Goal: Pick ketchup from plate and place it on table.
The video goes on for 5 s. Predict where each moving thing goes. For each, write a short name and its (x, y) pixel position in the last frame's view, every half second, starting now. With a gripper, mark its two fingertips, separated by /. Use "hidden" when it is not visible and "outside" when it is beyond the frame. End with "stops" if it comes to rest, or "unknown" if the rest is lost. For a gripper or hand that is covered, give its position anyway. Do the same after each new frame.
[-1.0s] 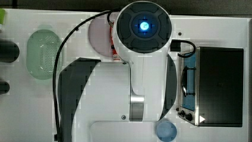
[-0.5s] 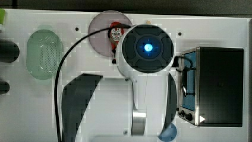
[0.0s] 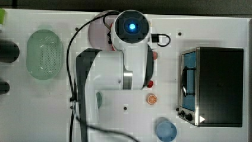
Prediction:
red ketchup bottle: (117, 40) (117, 40) hidden hidden hidden (117, 41) hidden hidden (130, 71) hidden hidden
gripper: (133, 55)/(117, 41) (130, 49)/(113, 42) (127, 45)/(111, 41) (128, 42)/(112, 40) (127, 37)/(112, 35) (126, 38)/(115, 37) (129, 40)/(117, 38) (134, 40)/(119, 38) (140, 62)/(125, 59) (145, 85)/(133, 80) (146, 82)/(130, 76)

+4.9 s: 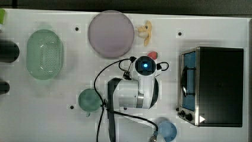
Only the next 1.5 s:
gripper: (145, 84)/(130, 78) (146, 81)/(130, 74) (148, 81)/(132, 67) (155, 72)/(137, 52)

